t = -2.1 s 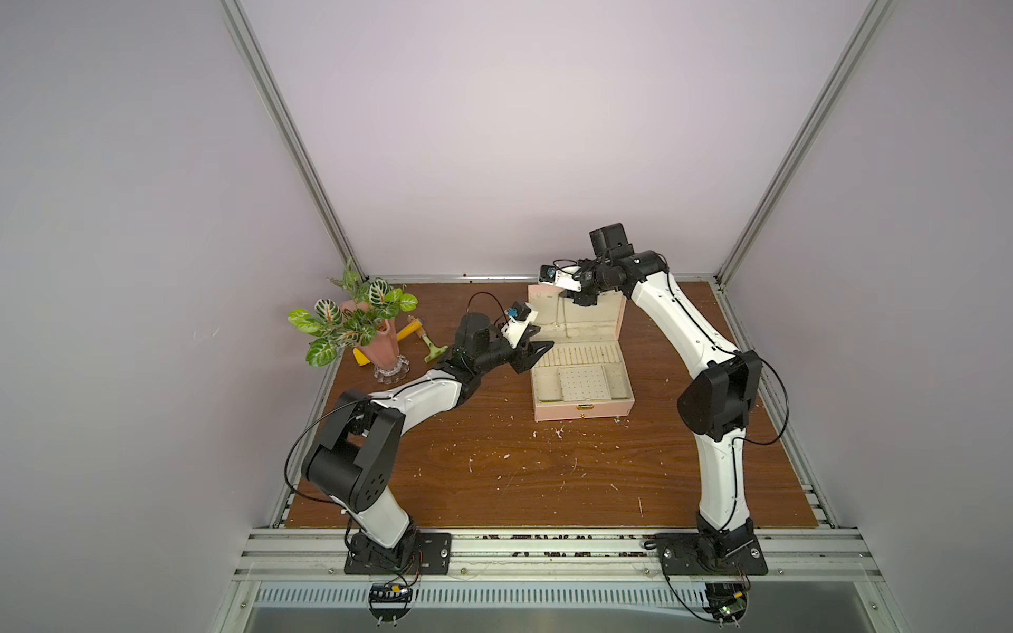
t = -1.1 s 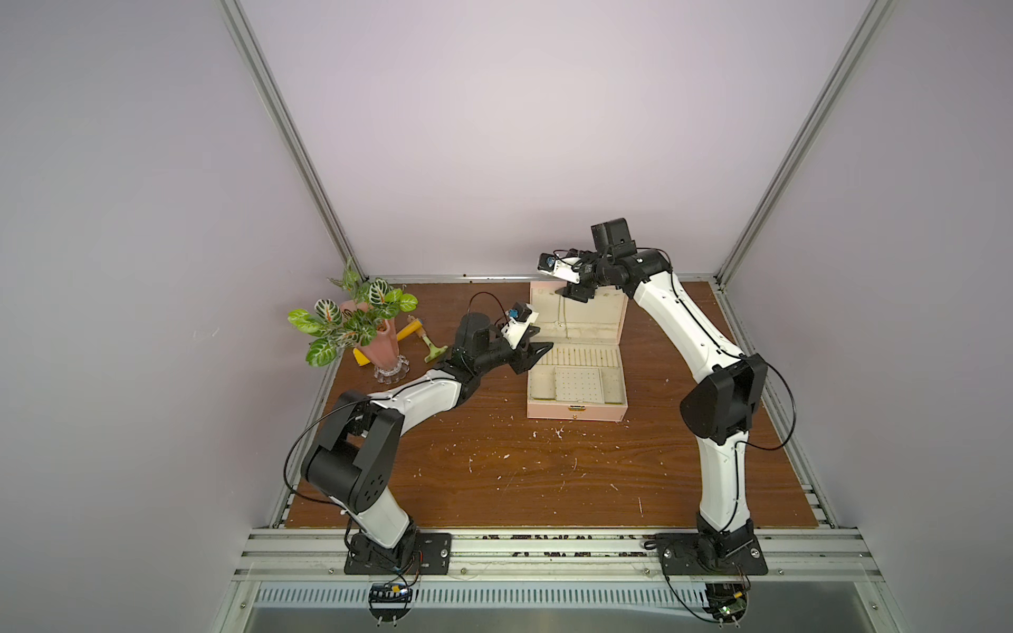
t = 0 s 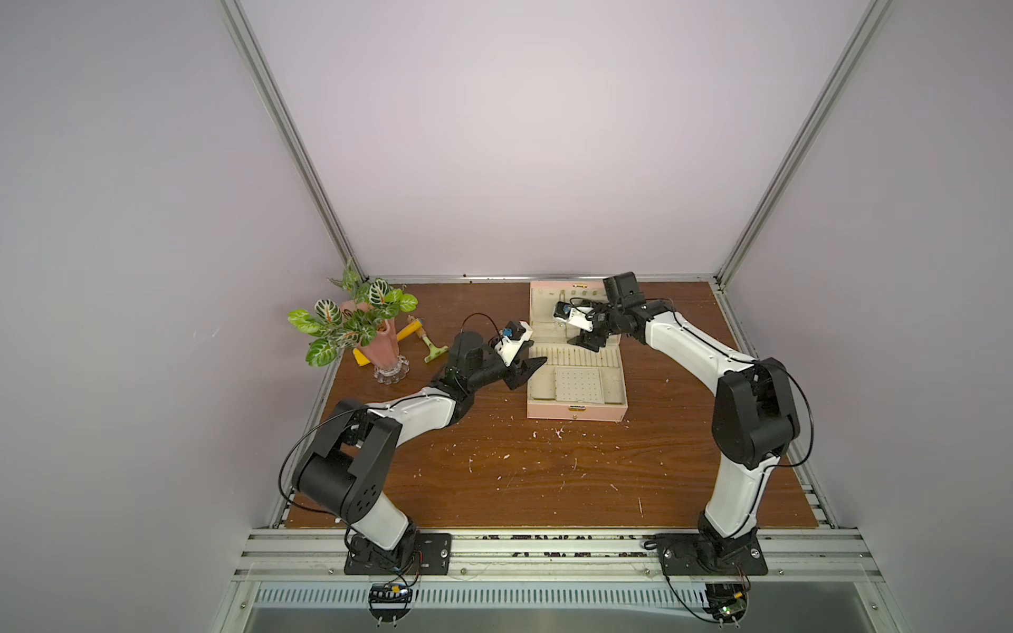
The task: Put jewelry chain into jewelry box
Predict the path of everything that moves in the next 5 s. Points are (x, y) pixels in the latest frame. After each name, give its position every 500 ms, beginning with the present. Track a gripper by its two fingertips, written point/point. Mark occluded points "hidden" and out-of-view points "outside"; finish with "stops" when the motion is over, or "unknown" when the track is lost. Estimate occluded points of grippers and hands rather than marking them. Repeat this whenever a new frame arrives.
robot's left gripper: (533, 343)/(546, 359) (533, 344)/(546, 360) (533, 345)/(545, 360) (533, 344)/(545, 360) (533, 344)/(545, 360) (533, 341)/(546, 356) (546, 334)/(557, 339) (542, 324)/(552, 327) (539, 321)/(554, 328) (524, 337)/(544, 345) (521, 338)/(541, 345)
robot's right gripper: (568, 340)/(573, 315) (566, 337)/(569, 313) (572, 342)/(575, 319) (577, 345)/(580, 323) (579, 344)/(582, 322) (575, 343)/(578, 326) (575, 333)/(576, 328) (574, 345)/(576, 334) (599, 318)/(611, 305) (618, 346)/(638, 346) (623, 367)/(627, 367)

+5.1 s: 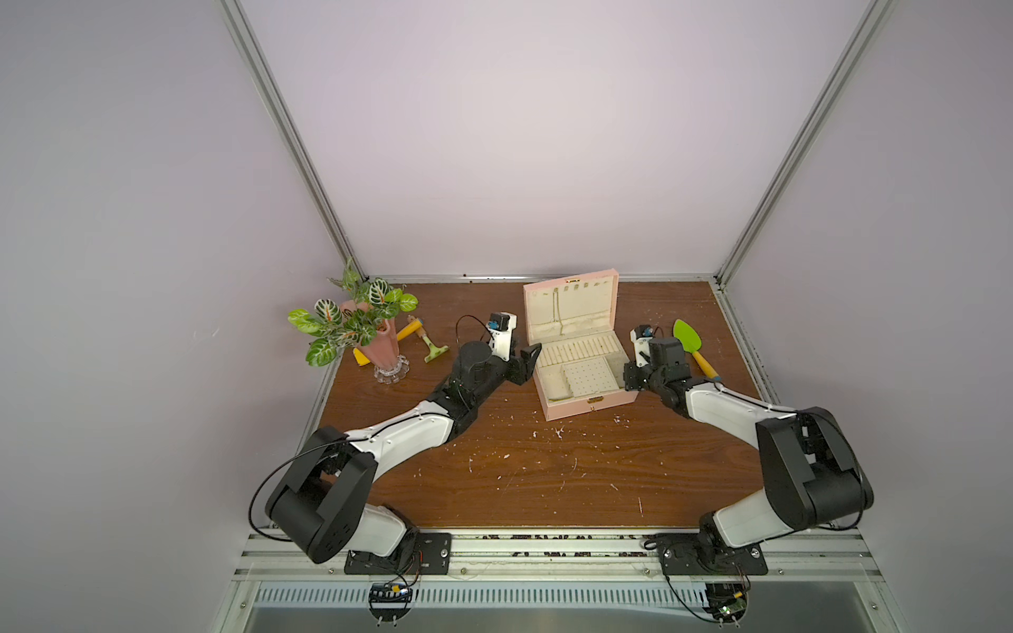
pink jewelry box: (578, 348) (570, 363) (563, 377) (560, 383) stops
thin jewelry chain: (556, 309) (552, 319) (549, 330) stops
robot's left gripper: (520, 339)/(541, 346) (512, 351)/(533, 358) (509, 359)/(530, 369) (512, 362)/(531, 374) (515, 365)/(533, 378) (515, 366)/(533, 379) (517, 364)/(535, 376) (532, 349)/(542, 353) (537, 341)/(549, 345) stops
robot's right gripper: (623, 368)/(625, 368) (606, 413)/(611, 413) (600, 401)/(628, 395) (550, 375)/(569, 353) (542, 368)/(557, 343) (543, 375)/(556, 350) (559, 375)/(568, 359) (565, 365)/(566, 365) stops

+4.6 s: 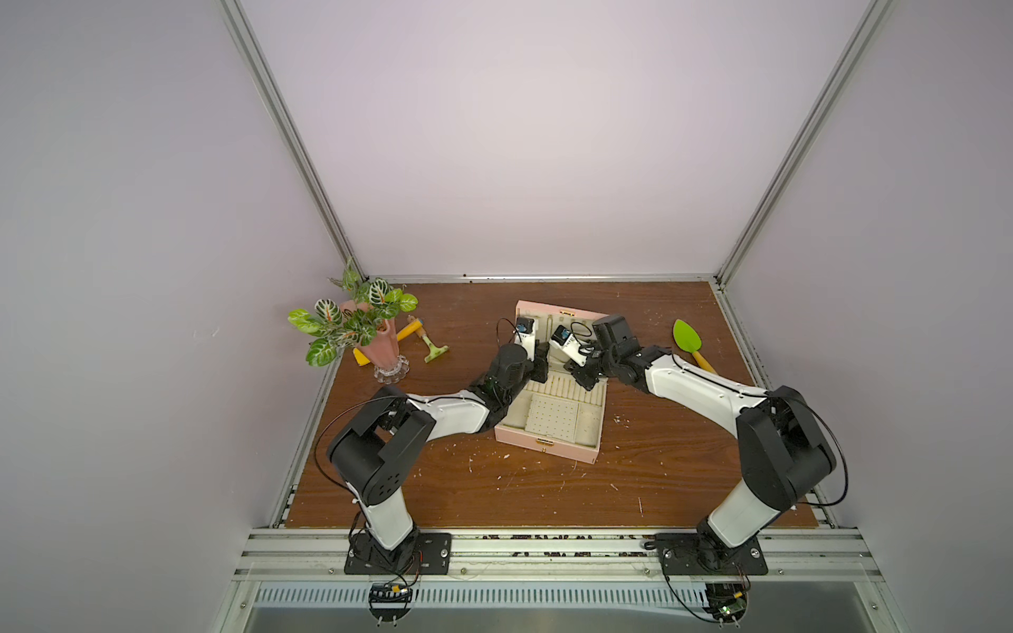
thin jewelry chain: (549, 332) (551, 331) (552, 329) (552, 329) (552, 329) (552, 329) (554, 330) (561, 334) (568, 338) stops
robot's left gripper: (538, 341)/(548, 344) (546, 339)/(551, 340) (541, 337)/(542, 337) (539, 345)/(540, 345) (540, 355)/(540, 356) (535, 355)/(544, 357) (531, 350)/(543, 354) (534, 358)/(545, 362) (539, 356)/(551, 361) (544, 353)/(559, 364) (507, 345)/(531, 359)
robot's right gripper: (563, 368)/(564, 366) (561, 371)/(561, 370) (561, 370)/(562, 369) (561, 370)/(562, 369) (561, 370)/(562, 369) (561, 370)/(562, 369) (561, 370)/(563, 368) (560, 367)/(563, 362) (565, 381)/(577, 364) (558, 404)/(571, 376) (594, 373)/(620, 342)

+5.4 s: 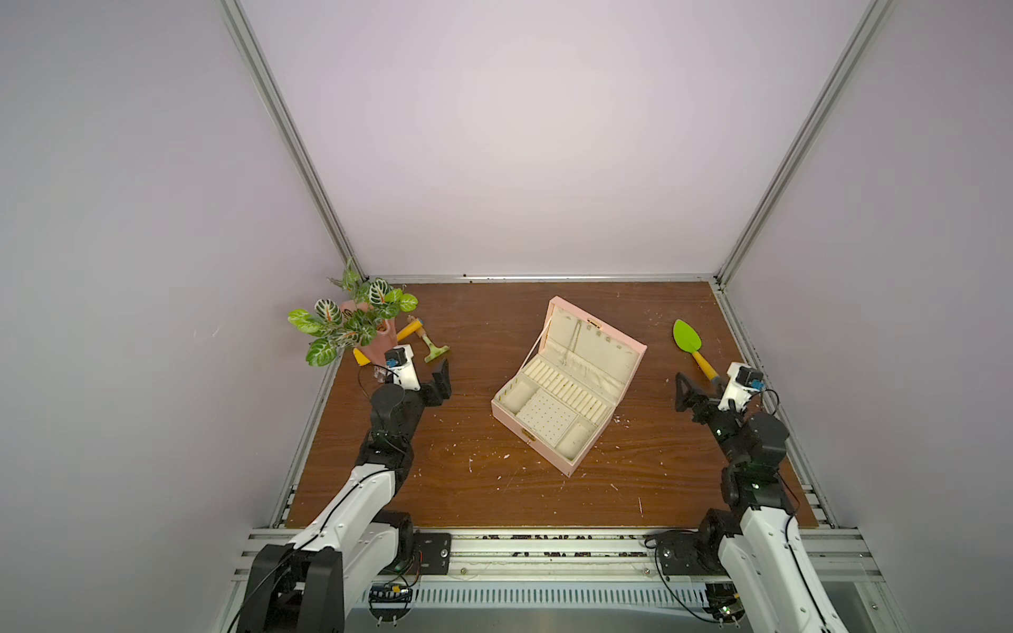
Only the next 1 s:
robot's left gripper: (416, 364)/(447, 361) (399, 377)/(436, 370) (405, 368)/(443, 367)
robot's right gripper: (676, 373)/(710, 378) (664, 380)/(699, 382) (648, 382)/(684, 376)

